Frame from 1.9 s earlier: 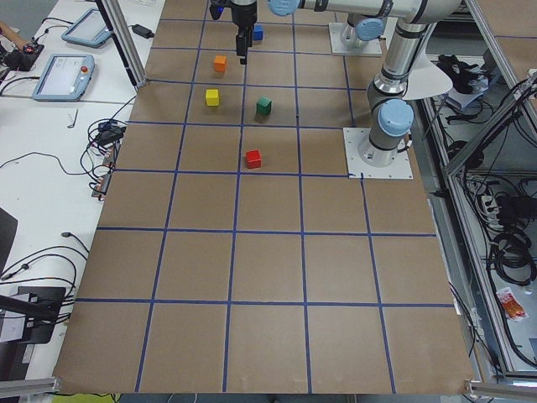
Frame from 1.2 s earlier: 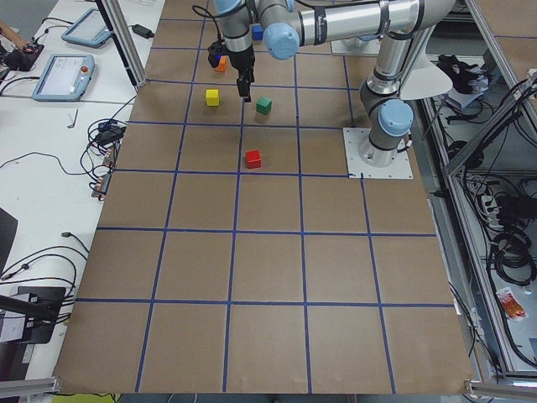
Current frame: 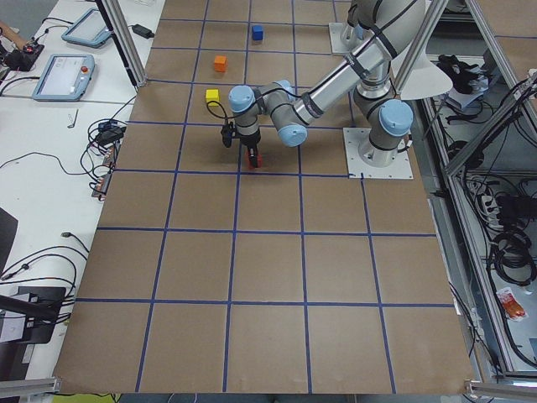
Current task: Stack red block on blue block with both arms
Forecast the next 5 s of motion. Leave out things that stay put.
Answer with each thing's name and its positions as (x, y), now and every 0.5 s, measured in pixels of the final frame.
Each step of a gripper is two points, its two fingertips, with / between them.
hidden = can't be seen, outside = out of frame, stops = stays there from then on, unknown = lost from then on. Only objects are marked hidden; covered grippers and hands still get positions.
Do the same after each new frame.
red block: (253, 159) (249, 153) (248, 117) (248, 77) stops
robot's left gripper: (256, 167)/(255, 150) (251, 159)/(251, 149) (242, 111)/(242, 102) (251, 81)/(252, 72) (252, 79)/(252, 71) (251, 85)/(251, 74) (240, 75)/(242, 61) (233, 60)/(238, 43) (246, 63)/(251, 46) (244, 68)/(248, 51) (245, 69)/(250, 53)
robot's right gripper: outside outside outside outside outside outside outside outside (250, 4)/outside (241, 14)/(242, 3) (239, 25)/(240, 13)

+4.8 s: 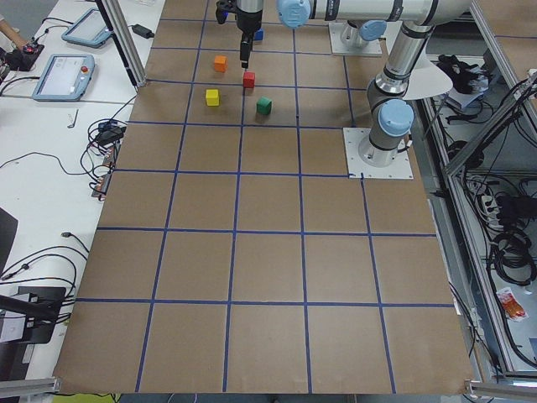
red block: (248, 80) (248, 80) (248, 80) (248, 80) (248, 80) (248, 80) (248, 80) (248, 80) (245, 69) hidden hidden
robot's right gripper: (240, 21)/(240, 10) (237, 37)/(237, 25) (237, 55)/(236, 43) (240, 65)/(239, 53) (240, 75)/(242, 63) (247, 82)/(250, 70) (249, 84)/(253, 73) (249, 84)/(251, 78) (245, 75)/(248, 68) (245, 46)/(248, 39) (249, 28)/(250, 21)

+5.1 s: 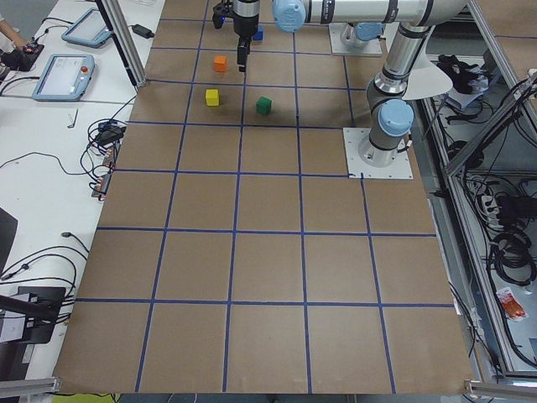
robot's right gripper: (250, 27)/(250, 21) (254, 24)/(253, 18) (258, 22)/(256, 17) (260, 26)/(258, 20) (260, 26)/(258, 20) (261, 27)/(259, 21) (260, 27)/(258, 18) (258, 12)/(256, 2) outside outside outside

